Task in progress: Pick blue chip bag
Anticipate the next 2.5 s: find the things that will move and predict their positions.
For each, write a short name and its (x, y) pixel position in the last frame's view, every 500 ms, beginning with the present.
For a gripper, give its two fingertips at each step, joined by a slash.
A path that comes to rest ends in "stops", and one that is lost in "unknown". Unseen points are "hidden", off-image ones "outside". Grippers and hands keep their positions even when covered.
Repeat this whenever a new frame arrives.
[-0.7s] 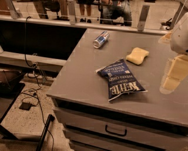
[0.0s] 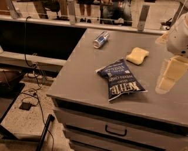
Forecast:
blue chip bag: (120, 79) (120, 79) (120, 79) (120, 79) (121, 76) (125, 70)
robot gripper: (161, 91)/(156, 42) (145, 95)/(146, 54) (129, 99)/(136, 65) (129, 93)/(132, 76) (128, 88)/(130, 83) (132, 79)/(133, 75)

